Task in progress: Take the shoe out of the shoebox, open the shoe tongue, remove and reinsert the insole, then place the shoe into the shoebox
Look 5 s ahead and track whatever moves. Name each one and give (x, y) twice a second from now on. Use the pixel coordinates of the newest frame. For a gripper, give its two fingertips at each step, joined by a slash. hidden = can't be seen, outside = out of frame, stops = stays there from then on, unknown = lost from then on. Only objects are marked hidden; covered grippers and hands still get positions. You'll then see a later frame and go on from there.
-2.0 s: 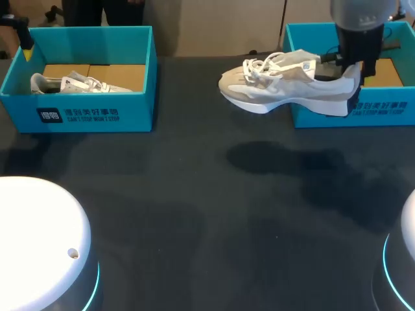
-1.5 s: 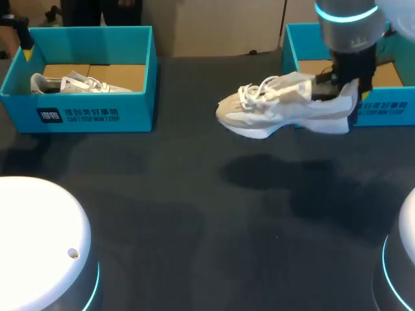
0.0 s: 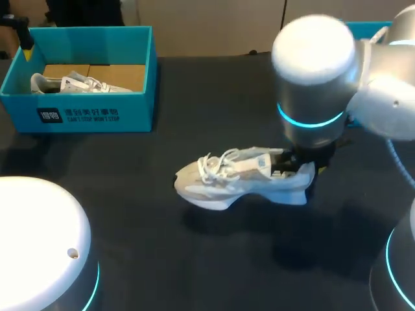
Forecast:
white and beige sneaker: (244, 178) (229, 198) (221, 210) (222, 213) (219, 216) stops
robot's right gripper: (311, 170)/(318, 168) (293, 192)/(299, 191) (282, 205)/(289, 203) (282, 207)/(288, 205) (279, 209)/(285, 207) (276, 212)/(283, 210) (274, 212)/(282, 210) (260, 211)/(293, 202) (259, 198)/(295, 188) (272, 194)/(305, 175) (290, 192)/(314, 166)

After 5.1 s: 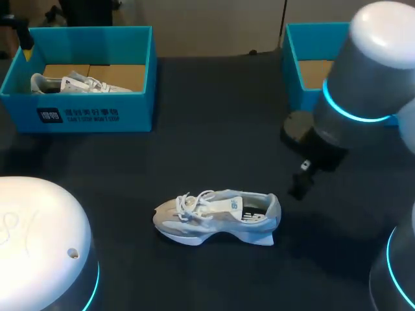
robot's right gripper: (294, 196)/(316, 168) (306, 198)/(322, 170) (327, 200)/(328, 170) (331, 208)/(327, 178) (334, 211)/(332, 181) (335, 217)/(333, 187) (327, 222)/(327, 193) (323, 225)/(322, 195) (302, 228)/(302, 198) (284, 231)/(285, 202) (273, 232)/(274, 202)

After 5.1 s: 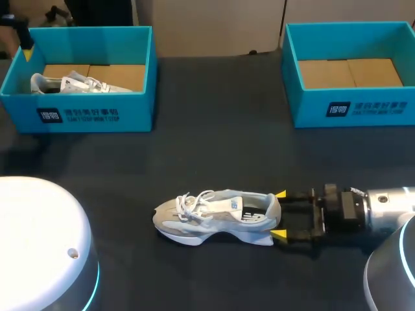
robot's left gripper: (26, 58)/outside (26, 58)/outside (26, 58)/outside (26, 58)/outside (26, 58)/outside (26, 58)/outside (40, 59)/(2, 64) (75, 90)/(38, 104) (76, 94)/(39, 108) (81, 98)/(51, 119) (88, 114)/(76, 142)
robot's right gripper: (271, 232)/(272, 203) (266, 233)/(266, 202) (261, 234)/(261, 204) (257, 235)/(256, 205) stops

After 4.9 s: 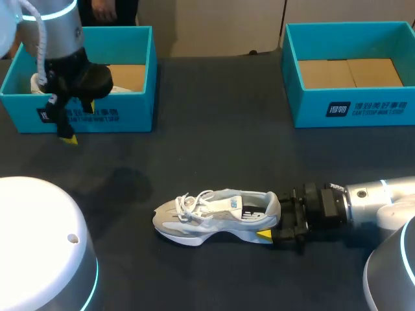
robot's left gripper: (88, 113)/(72, 140) (86, 115)/(78, 145) (87, 131)/(96, 158) (108, 147)/(135, 166) (122, 155)/(155, 169) (136, 169)/(172, 180) (170, 178)/(208, 186) (200, 185)/(238, 194) (212, 189)/(249, 198) (213, 195)/(247, 206) (206, 196)/(239, 210)

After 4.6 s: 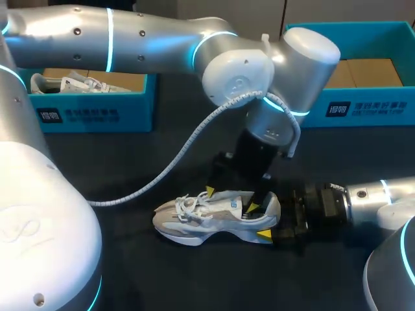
robot's left gripper: (212, 196)/(246, 208) (205, 197)/(238, 211) (208, 198)/(231, 207) (210, 199)/(223, 204) (220, 201)/(221, 202) (206, 199)/(208, 200) (183, 198)/(185, 198) (166, 202)/(167, 202) (155, 204)/(167, 204) (145, 192)/(160, 192) (154, 175)/(168, 178)

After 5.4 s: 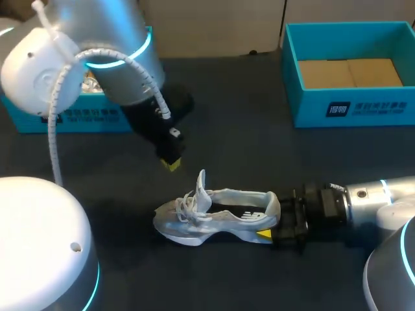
robot's left gripper: (172, 167)/(174, 168) (200, 167)/(200, 167) (209, 161)/(210, 161) (230, 171)/(230, 172) (244, 190)/(244, 191) (243, 191)/(243, 191) (239, 201)/(239, 202) (238, 210)/(238, 211) (231, 219)/(230, 220) (224, 224)/(224, 225) (226, 227)/(225, 228)

